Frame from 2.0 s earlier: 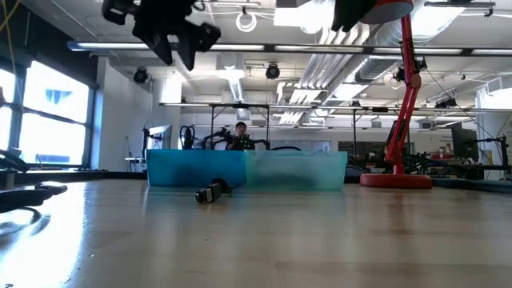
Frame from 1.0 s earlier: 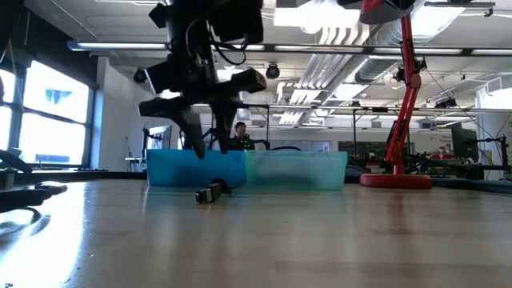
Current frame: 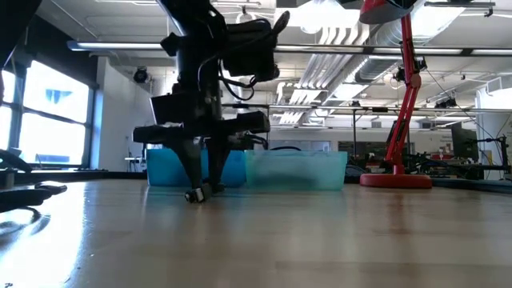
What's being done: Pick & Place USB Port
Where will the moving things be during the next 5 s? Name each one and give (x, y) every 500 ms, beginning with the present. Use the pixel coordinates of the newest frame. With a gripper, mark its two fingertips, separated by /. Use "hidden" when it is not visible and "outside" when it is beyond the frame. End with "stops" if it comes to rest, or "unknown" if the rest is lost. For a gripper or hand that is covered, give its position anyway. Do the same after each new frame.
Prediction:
short black USB adapter: (205, 191) (213, 121) (217, 76) (214, 71) hidden hidden hidden hidden hidden hidden hidden
robot's left gripper: (207, 206)/(194, 207) (198, 175)/(198, 175) (215, 64)/(215, 64) (193, 92)/(193, 92) (193, 135)/(193, 135) (192, 154)/(192, 154) (194, 148)/(187, 149) (203, 72)/(191, 69) outside (91, 17)/outside outside
robot's right gripper: outside outside outside outside outside/(331, 6) (319, 0)/(328, 16) (318, 1)/(326, 16) (318, 3)/(326, 16) outside/(322, 13) outside/(322, 9) outside/(322, 10)

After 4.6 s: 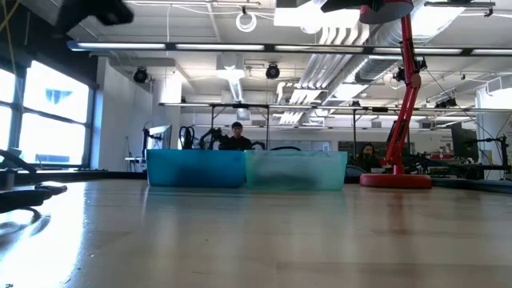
coiled black cable: (19, 199) (19, 199) (19, 199) (19, 199) (19, 199) (21, 196) (28, 178) (59, 112) (142, 24) hidden hidden
robot's left gripper: (60, 30)/outside (9, 108)/outside (6, 116)/outside (10, 161)/outside outside outside (24, 195)/(23, 195) (79, 133)/(79, 133) (172, 13)/(172, 13) outside outside
robot's right gripper: outside/(321, 9) outside/(322, 11) outside/(324, 6) outside/(325, 8) outside/(326, 7) outside/(327, 4) outside/(327, 4) outside/(325, 2) outside outside outside

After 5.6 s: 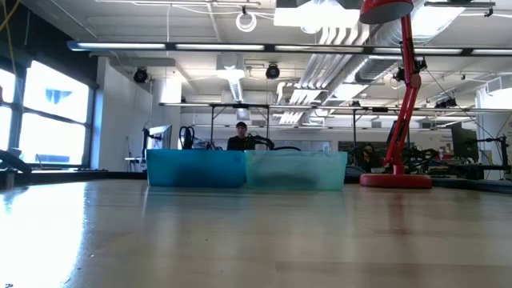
coiled black cable: hidden hidden hidden (292, 2) (308, 18) (306, 102) (294, 151) hidden hidden hidden hidden
robot's right gripper: outside outside outside outside outside (309, 84)/(309, 84) (294, 133)/(296, 134) (293, 90)/(298, 91) outside outside outside

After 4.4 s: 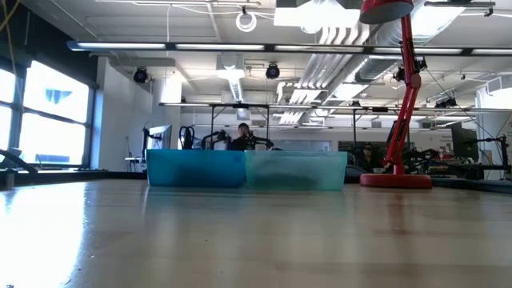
robot's left gripper: outside outside outside (105, 25)/(105, 25) (106, 34)/(106, 34) (108, 50)/(108, 50) (89, 43)/(89, 43) (89, 52)/(89, 52) (104, 57)/(104, 57) (105, 61)/(105, 61) (121, 77)/(121, 77)
robot's right gripper: outside outside outside (404, 5)/(404, 5) (400, 29)/(400, 29) (395, 36)/(395, 36) (395, 61)/(395, 61) (383, 82)/(383, 82) (392, 70)/(392, 70) (391, 76)/(391, 76) (389, 79)/(389, 79)

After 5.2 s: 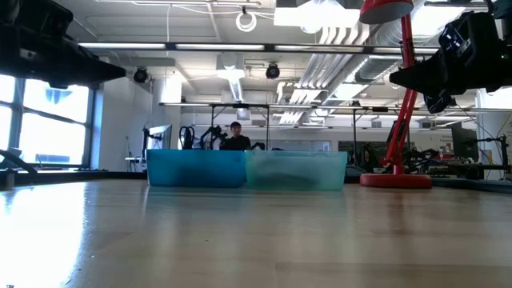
robot's left gripper: (121, 77)/(121, 77) (121, 77)/(121, 77) (121, 77)/(121, 77) (120, 75)/(120, 75) (119, 75)/(119, 75) (120, 73)/(120, 73) (132, 71)/(132, 71) stops

